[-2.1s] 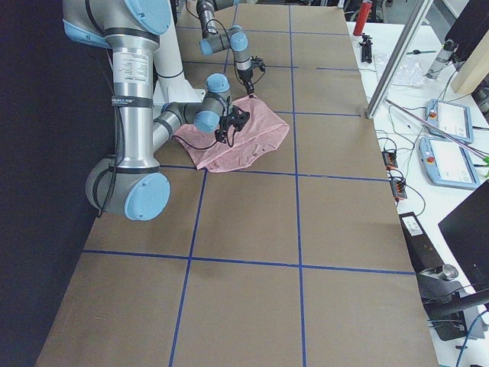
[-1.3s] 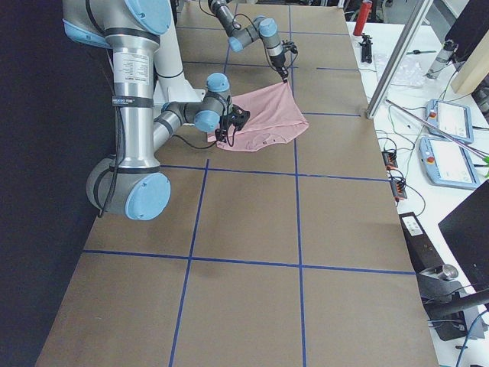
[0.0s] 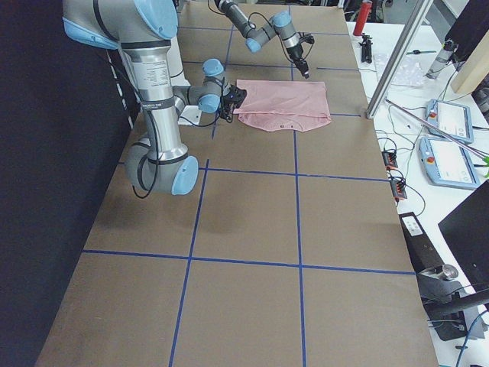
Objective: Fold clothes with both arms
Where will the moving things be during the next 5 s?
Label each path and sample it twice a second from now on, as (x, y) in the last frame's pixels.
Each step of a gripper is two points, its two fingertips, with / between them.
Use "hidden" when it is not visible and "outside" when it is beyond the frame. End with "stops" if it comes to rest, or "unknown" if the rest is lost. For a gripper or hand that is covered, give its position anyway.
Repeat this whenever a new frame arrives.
robot's left gripper: (304, 76)/(307, 78) (301, 77)/(304, 79) (301, 78)/(304, 80) (301, 78)/(304, 79) (301, 77)/(304, 79) (300, 77)/(304, 79) (287, 78)/(290, 80) (256, 75)/(259, 77) (243, 76)/(250, 81) (237, 76)/(244, 83) (238, 78)/(242, 83)
robot's right gripper: (238, 105)/(229, 119) (240, 106)/(232, 118) (242, 106)/(234, 116) (244, 108)/(237, 116) (245, 110)/(239, 117) (242, 112)/(242, 113) (242, 107)/(242, 108) stops

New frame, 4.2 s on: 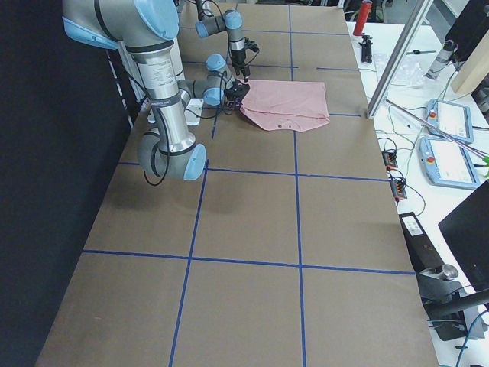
pink shirt: (283, 105) (283, 105) (283, 105) (283, 105) (283, 105) (284, 106) (284, 108) (285, 109) (290, 110) (295, 110) (296, 110)
robot's left gripper: (240, 76)/(247, 82) (237, 76)/(244, 83) (237, 79)/(242, 84) (235, 81)/(239, 85) (237, 83)/(237, 83) (234, 75)/(234, 75) (244, 69)/(244, 69) (281, 70)/(281, 70) (295, 77)/(296, 77) (317, 73)/(319, 74) (311, 65)/(316, 70)
robot's right gripper: (241, 106)/(241, 106) (241, 106)/(241, 106) (241, 106)/(241, 106) (242, 106)/(241, 106) (242, 106)/(241, 106) (236, 104)/(236, 105) (241, 98)/(241, 98) (281, 96)/(281, 97) (306, 105)/(306, 105) (333, 111)/(326, 117) (344, 108)/(334, 122)

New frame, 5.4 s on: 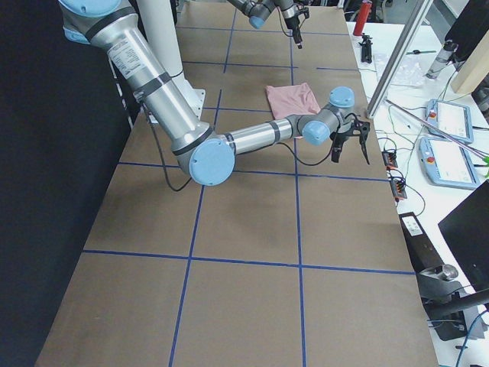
robot's left gripper: (302, 43)/(301, 49) (297, 11)/(293, 19) outside outside outside outside/(267, 1) outside/(270, 1) outside/(268, 2) stops
robot's right gripper: (341, 145)/(336, 162) (323, 185)/(327, 207) (292, 191)/(295, 214) (285, 198)/(287, 221) (273, 211)/(275, 235) (266, 217)/(269, 241) (266, 217)/(267, 242) (263, 218)/(263, 243) (263, 216)/(264, 241) (265, 214)/(266, 239) (267, 206)/(268, 231)

